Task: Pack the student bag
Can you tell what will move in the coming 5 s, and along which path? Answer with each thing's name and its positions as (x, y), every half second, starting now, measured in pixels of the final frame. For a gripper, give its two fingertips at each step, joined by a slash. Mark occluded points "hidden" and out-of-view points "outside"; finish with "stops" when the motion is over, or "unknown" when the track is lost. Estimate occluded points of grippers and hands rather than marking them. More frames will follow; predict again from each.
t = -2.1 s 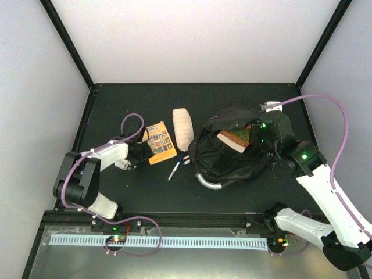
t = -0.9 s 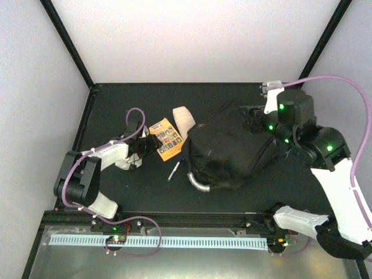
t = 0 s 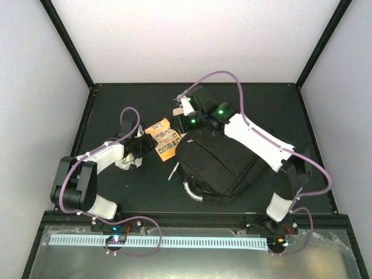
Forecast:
black backpack: (227, 153) (227, 153) (227, 153) (227, 153) (228, 154) (230, 154) (233, 154) stops
orange picture book: (164, 139) (164, 139) (164, 139) (164, 139) (166, 139) (168, 139) (171, 140) (173, 138) (174, 138) (166, 142) (165, 142)
beige padded pencil case: (186, 127) (186, 127) (188, 126) (190, 126) (191, 126) (193, 126) (195, 126) stops
left gripper: (156, 141)/(156, 145) (158, 141)/(158, 145) (159, 141)/(159, 145) (160, 142)/(160, 146) (163, 142)/(162, 146) (165, 142)/(164, 146) (168, 143)/(167, 146) (170, 137)/(169, 140) (171, 135)/(170, 139) (172, 144)/(170, 147) (170, 145)/(168, 148)
right gripper: (171, 120)/(176, 131) (167, 126)/(171, 136) (166, 131)/(170, 141) (168, 129)/(172, 140) (170, 130)/(174, 140) (173, 130)/(178, 140) (177, 131)/(181, 140) (178, 132)/(182, 141) (178, 133)/(182, 141) (174, 135)/(178, 145) (173, 135)/(177, 145)

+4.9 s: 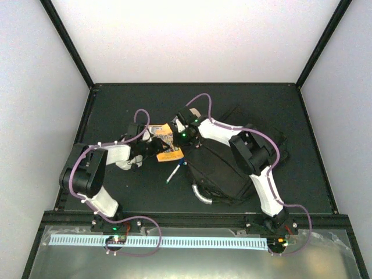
black backpack: (235, 155) (236, 156) (237, 156) (237, 156) (237, 156) (238, 157) (238, 157) (240, 158) (241, 158) (242, 159) (243, 162)
orange picture book: (165, 142) (168, 141) (164, 137) (161, 135) (162, 138) (167, 144) (171, 151) (189, 168) (207, 171) (216, 170) (224, 167)
left gripper: (170, 145)/(169, 148) (166, 146)/(165, 148) (162, 143)/(161, 145) (159, 142)/(158, 144) (159, 145)/(159, 148) (163, 151)/(162, 154) (167, 158)/(165, 160) (181, 173)/(180, 175) (203, 172)/(201, 174) (215, 169)/(213, 172) (224, 166)/(222, 168)
right gripper: (173, 135)/(177, 145) (174, 130)/(177, 140) (194, 154)/(198, 162) (204, 174)/(210, 182) (203, 182)/(208, 187) (212, 168)/(216, 172) (222, 154)/(224, 157) (227, 150)/(230, 152) stops

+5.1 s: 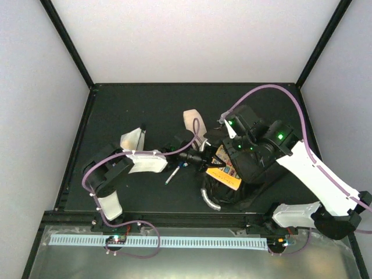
black backpack: (244, 163) (241, 159) (235, 160) (232, 163) (233, 163) (237, 160) (239, 158) (243, 152) (230, 148) (203, 162) (199, 160)
orange picture book: (227, 166) (232, 171) (238, 164) (237, 161) (239, 159) (242, 157) (245, 155) (250, 152) (246, 158) hidden hidden
thick green and brown book: hidden hidden hidden hidden hidden hidden hidden (242, 145) (235, 142) hidden hidden
white marker with blue cap: (174, 173) hidden (174, 173) (174, 173) (174, 173) (174, 173) (174, 173) (174, 173) (171, 171) (163, 167) (162, 167)
left gripper: (226, 164)/(224, 167) (231, 170)/(229, 173) (234, 163)/(232, 165) (232, 159)/(231, 161) (223, 158)/(222, 161) (202, 164)/(201, 169) (195, 165)/(194, 171) (209, 155)/(208, 159) (222, 137)/(221, 140) (222, 137)/(221, 139) (217, 132)/(217, 135)
right gripper: (229, 149)/(231, 152) (225, 143)/(227, 145) (225, 145)/(227, 147) (226, 148)/(228, 150) (228, 146)/(230, 149) (232, 143)/(234, 146) (238, 141)/(240, 144) (250, 135)/(251, 138) (267, 127)/(268, 135) (259, 119)/(261, 137) (246, 155)/(247, 169)

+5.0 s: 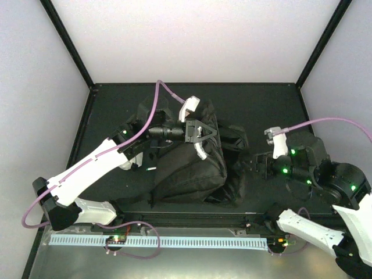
black backpack: (199, 159) (196, 156) (215, 142) (240, 125) (256, 122) (255, 145) (255, 164) (258, 163) (258, 162) (256, 163) (250, 164)
beige padded pencil case: (195, 129) hidden hidden hidden (195, 129) (195, 129) (195, 129) (196, 129) (196, 129) (195, 126) (193, 118)
left gripper: (217, 132)/(216, 134) (213, 129)/(212, 131) (215, 119)/(214, 121) (218, 107)/(217, 109) (220, 106)/(218, 109) (219, 124)/(217, 128) (217, 137)/(213, 142) (205, 127)/(203, 133) (199, 131)/(199, 137) (197, 132)/(197, 136) (190, 126)/(190, 129)
right gripper: (245, 158)/(246, 171) (234, 163)/(235, 169) (253, 150)/(252, 154) (279, 132)/(278, 136) (286, 126)/(284, 130) (260, 140)/(259, 144) (241, 153)/(241, 156) (258, 154)/(259, 158) (262, 154)/(262, 158) (258, 155)/(259, 158) (250, 155)/(251, 159)

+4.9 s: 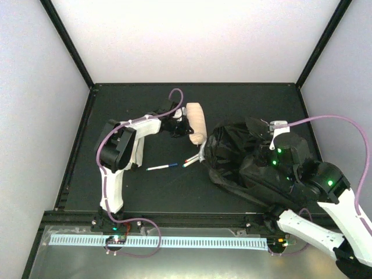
black backpack: (253, 163) (243, 165) (238, 167) (241, 170) (243, 169) (244, 168) (243, 170) (242, 172) (240, 171) stops
beige padded pencil case: (196, 123) (184, 102) (179, 115) (178, 124) (180, 131) (186, 152) (199, 170) (207, 176) (217, 172) (223, 165) (222, 163)
left gripper: (194, 130)/(193, 133) (181, 115)/(180, 118) (172, 132)/(172, 135) (170, 141)/(169, 143) (172, 146)/(171, 149) (172, 165)/(170, 168) (183, 178)/(181, 180) (193, 179)/(190, 181) (210, 171)/(206, 174) (218, 166)/(213, 170) (214, 163)/(206, 171)
right gripper: (255, 155)/(255, 159) (237, 156)/(238, 159) (233, 158)/(234, 162) (238, 161)/(238, 165) (240, 160)/(240, 164) (240, 159)/(240, 162) (239, 162)/(239, 165) stops

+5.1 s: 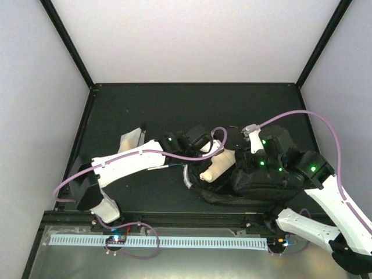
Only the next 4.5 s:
black backpack: (241, 169) (237, 169) (232, 169) (230, 168) (233, 166) (234, 165) (234, 166) (231, 167) (235, 164) (239, 161)
beige padded pencil case: (221, 163) (225, 166) (226, 162) (227, 159) (227, 154) (229, 152) (232, 153) (239, 155) (245, 148) (253, 146)
left gripper: (213, 163)/(205, 171) (216, 170)/(210, 175) (220, 167)/(216, 171) (222, 162)/(218, 166) (201, 166)/(196, 172) (198, 159)/(194, 166) (213, 160)/(211, 166) (223, 157)/(222, 161) (220, 151)/(219, 155) (168, 132)/(169, 142)
right gripper: (238, 161)/(238, 164) (239, 159)/(240, 163) (239, 160)/(240, 163) (239, 159)/(240, 163) (239, 157)/(240, 160) (239, 155)/(240, 159) (238, 156)/(238, 160) (235, 157)/(236, 160) (232, 150)/(232, 153) (236, 146)/(237, 150)

